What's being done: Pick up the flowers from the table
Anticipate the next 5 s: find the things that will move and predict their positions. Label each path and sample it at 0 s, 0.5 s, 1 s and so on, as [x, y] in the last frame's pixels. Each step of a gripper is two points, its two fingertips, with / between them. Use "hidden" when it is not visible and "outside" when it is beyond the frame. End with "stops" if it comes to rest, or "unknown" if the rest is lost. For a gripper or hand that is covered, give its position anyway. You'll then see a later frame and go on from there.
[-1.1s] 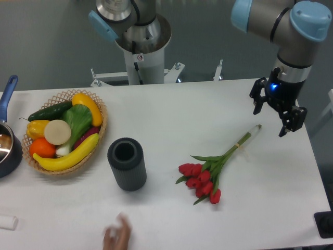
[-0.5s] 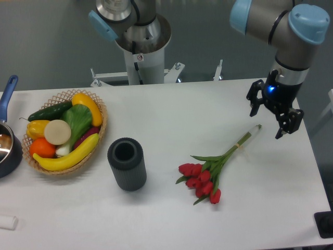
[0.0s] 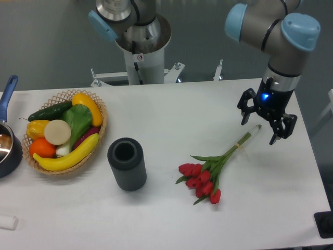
gripper: [271, 142]/[245, 124] [263, 151]/[237, 134] [258, 159]/[232, 143] [251, 159]/[227, 143] [241, 163]/[220, 145] [236, 162]/[216, 144] [232, 161]/[220, 150] [230, 160]/[223, 156] [229, 159]/[225, 157] [234, 156]/[230, 154] [233, 154]/[228, 151]

